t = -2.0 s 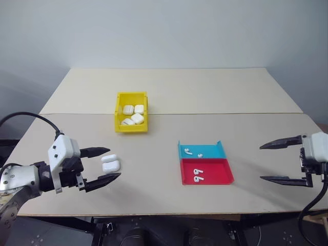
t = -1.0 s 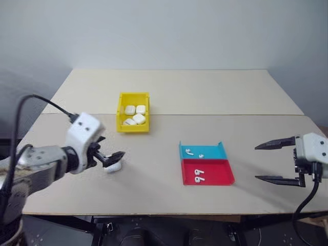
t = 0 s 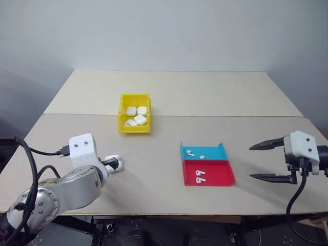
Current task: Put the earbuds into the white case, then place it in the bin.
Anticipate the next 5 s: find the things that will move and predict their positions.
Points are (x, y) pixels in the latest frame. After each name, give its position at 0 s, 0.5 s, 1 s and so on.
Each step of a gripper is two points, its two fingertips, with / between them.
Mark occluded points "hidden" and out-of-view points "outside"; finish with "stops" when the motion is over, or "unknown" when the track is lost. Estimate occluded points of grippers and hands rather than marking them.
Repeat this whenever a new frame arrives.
white earbud charging case: (114, 164) (114, 163) (115, 163) (115, 163) (116, 163) (116, 163) (116, 157) (125, 135) (142, 148) (158, 161) (160, 172)
left gripper: (96, 160)/(117, 162) (103, 160)/(124, 159) (106, 164)/(128, 162) (106, 165)/(128, 164) (108, 166)/(129, 165) (108, 165)/(129, 164) (108, 159)/(126, 159) (117, 137)/(135, 140) (137, 144)/(152, 156) (157, 151)/(169, 171) (161, 159)/(171, 183)
right gripper: (249, 149)/(250, 175) (252, 156)/(251, 183) (253, 156)/(251, 182) (253, 157)/(250, 183) (252, 157)/(249, 183) (252, 157)/(249, 183) (251, 156)/(249, 183) (247, 154)/(244, 179) (228, 159)/(227, 179) (209, 165)/(210, 179) (198, 168)/(200, 180)

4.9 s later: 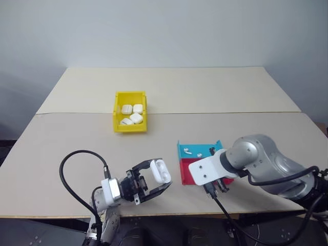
white earbud charging case: (160, 171) (157, 175) (154, 179) (153, 183) stops
left gripper: (162, 158)/(172, 182) (158, 163)/(168, 186) (155, 167)/(165, 189) (154, 170)/(163, 193) (154, 170)/(164, 192) (154, 171)/(163, 193) stops
right gripper: (198, 168)/(200, 180) (197, 170)/(199, 180) (196, 172)/(198, 180) (195, 173)/(197, 181) (195, 173)/(197, 181) (194, 174)/(197, 181) stops

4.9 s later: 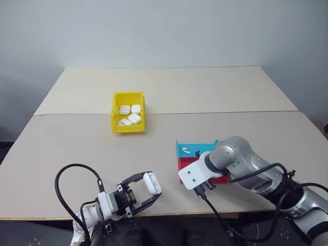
white earbud charging case: (152, 183) (153, 183) (160, 170) (170, 147) (173, 141) (173, 143) (173, 144) (174, 145) (163, 164) (155, 180) (156, 182)
white earbud: hidden hidden hidden (190, 110) (178, 114) (176, 123) (175, 132) (175, 135) (164, 156) (156, 173) (157, 175)
left gripper: (152, 172)/(161, 193) (153, 171)/(163, 193) (159, 159)/(170, 181) (170, 135)/(184, 159) (175, 128)/(188, 156) (174, 130)/(188, 158) (173, 132)/(188, 159) (174, 132)/(189, 160) (164, 151)/(175, 177) (158, 167)/(165, 192) (159, 169)/(165, 194)
right gripper: (194, 176)/(196, 180) (194, 176)/(196, 180) (194, 148)/(195, 153) (188, 104)/(186, 114) (174, 106)/(172, 118) (173, 115)/(172, 127) (172, 125)/(171, 136) (171, 126)/(171, 141) (189, 124)/(188, 137) (190, 132)/(191, 142) (183, 142)/(185, 150)

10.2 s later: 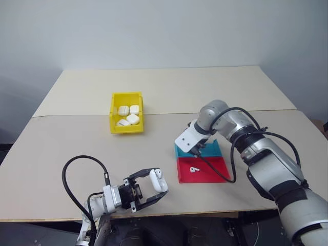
white earbud charging case: (158, 181) (159, 181) (159, 182) (159, 181) (159, 181) (159, 180) (165, 154) (175, 130) (182, 126) (184, 127) (186, 131)
white earbud: (159, 174) (159, 174) (159, 175) (160, 174) (160, 173) (160, 173) (166, 147) (176, 124) (183, 120) (185, 121) (187, 125)
white earbud: hidden hidden hidden hidden hidden hidden hidden (220, 78) (206, 114) (195, 125) (193, 132)
left gripper: (159, 169)/(168, 191) (159, 169)/(168, 192) (159, 170)/(168, 193) (160, 169)/(168, 192) (160, 168)/(169, 191) (160, 168)/(169, 191) (165, 143)/(177, 164) (175, 121)/(188, 141) (182, 117)/(194, 140) (183, 117)/(196, 141) (185, 121)/(196, 145)
right gripper: (182, 147)/(188, 152) (183, 147)/(187, 151) (183, 147)/(187, 151) (183, 147)/(186, 151) (183, 147)/(186, 151) (183, 148)/(186, 151) (201, 100)/(197, 106) (222, 76)/(214, 82) (207, 110)/(200, 118) (197, 121)/(190, 129) (192, 121)/(187, 128)

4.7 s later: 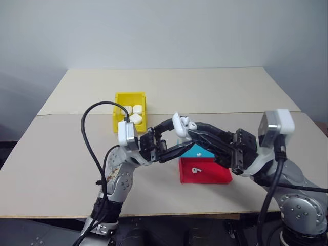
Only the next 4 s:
white earbud charging case: (184, 127) (187, 133) (189, 140) (191, 141) (190, 139) hidden hidden hidden (129, 111)
white earbud: (185, 120) (188, 127) (191, 134) hidden hidden hidden hidden hidden hidden
white earbud: (192, 127) (193, 135) (194, 144) hidden hidden hidden hidden hidden hidden
left gripper: (183, 117)/(196, 141) (186, 123)/(196, 147) (189, 130)/(197, 153) (191, 130)/(199, 153) (188, 128)/(197, 151) (155, 110)/(170, 123) (122, 95)/(144, 97) (119, 110)/(142, 118) (119, 147)/(125, 171)
right gripper: (194, 124)/(188, 131) (190, 120)/(186, 125) (186, 116)/(185, 119) (181, 124)/(180, 126) (186, 129)/(186, 132) (196, 122)/(195, 124) (204, 121)/(203, 123) (219, 130)/(218, 132) (251, 154)/(251, 156)

